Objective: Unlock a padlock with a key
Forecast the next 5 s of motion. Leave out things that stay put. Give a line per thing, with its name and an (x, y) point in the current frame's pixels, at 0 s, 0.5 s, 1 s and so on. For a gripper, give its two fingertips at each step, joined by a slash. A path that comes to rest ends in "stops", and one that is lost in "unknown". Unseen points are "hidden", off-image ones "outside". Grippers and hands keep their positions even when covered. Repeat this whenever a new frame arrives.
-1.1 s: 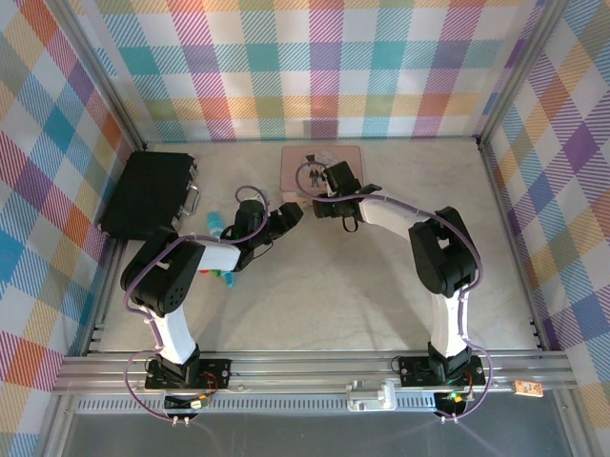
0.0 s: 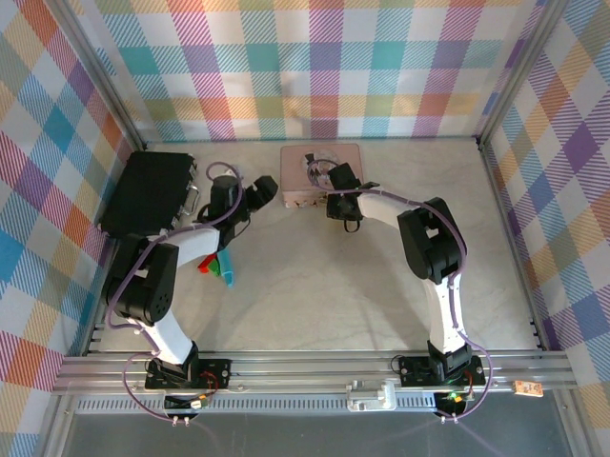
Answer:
robot's left gripper: (255, 192)/(272, 181) (261, 174)/(278, 164) (272, 179)/(287, 169) (284, 189)/(297, 177) (276, 183)/(288, 171) (251, 173)/(269, 160) (236, 197)/(259, 183) (228, 203)/(252, 189) (215, 213)/(241, 198) (210, 215)/(238, 201) (204, 222)/(233, 208)
robot's right gripper: (334, 209)/(345, 210) (334, 207)/(341, 207) (326, 208)/(332, 208) (324, 204)/(329, 204) (323, 204)/(332, 203) (309, 200)/(330, 194) (304, 202)/(321, 197) (318, 229)/(332, 224) (311, 228)/(335, 222) (316, 215)/(330, 213) (336, 235)/(345, 234)

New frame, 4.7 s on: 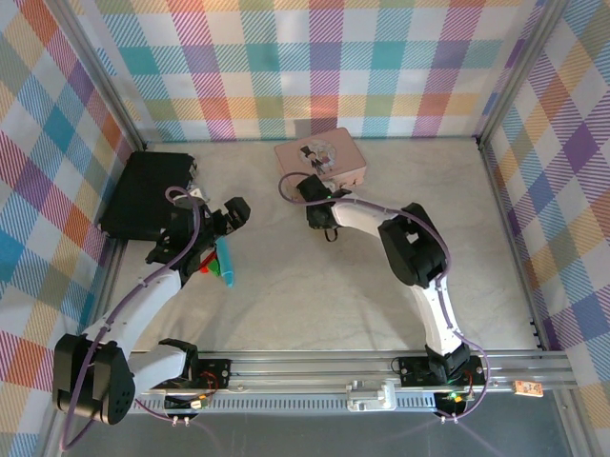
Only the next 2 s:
robot's left gripper: (210, 216)/(238, 202) (196, 226)/(227, 214) (178, 221)/(213, 215) (188, 223)/(221, 221) (188, 226)/(221, 224)
robot's right gripper: (321, 216)/(331, 215) (333, 257)/(346, 254) (354, 218)/(388, 215) (411, 229)/(444, 232) (411, 218)/(443, 221)

